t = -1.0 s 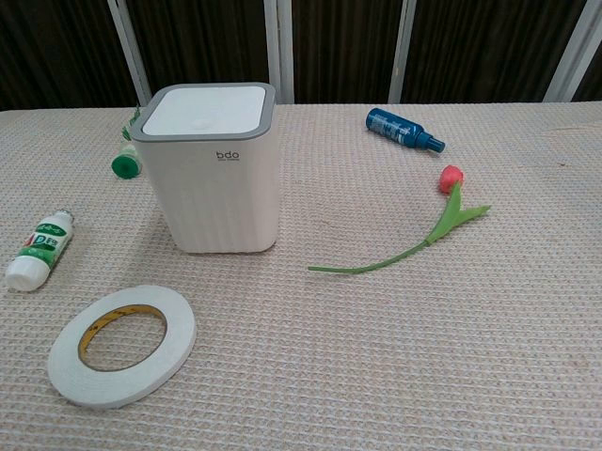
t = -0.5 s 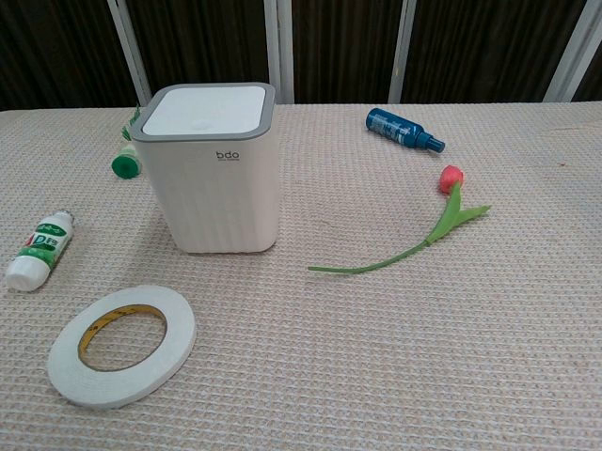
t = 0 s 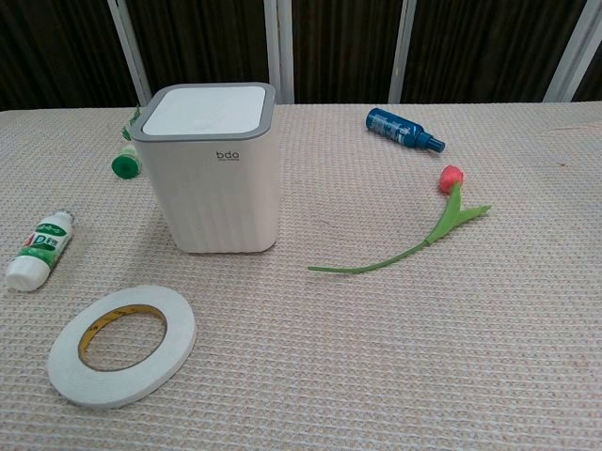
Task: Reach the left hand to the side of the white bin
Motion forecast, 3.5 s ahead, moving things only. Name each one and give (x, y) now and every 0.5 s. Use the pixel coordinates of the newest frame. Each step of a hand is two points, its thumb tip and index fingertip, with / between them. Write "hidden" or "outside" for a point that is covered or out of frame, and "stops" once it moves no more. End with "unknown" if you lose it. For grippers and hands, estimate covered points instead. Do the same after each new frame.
white bin lid: (205, 110) (205, 110) (205, 110) (205, 110) (206, 110) (205, 111) (205, 102) (207, 87)
left robot hand: outside outside (33, 62)/(21, 8) (109, 111)/(146, 75) (155, 147)/(213, 122) (151, 149)/(206, 126) (151, 146)/(206, 106) (154, 139)/(209, 74)

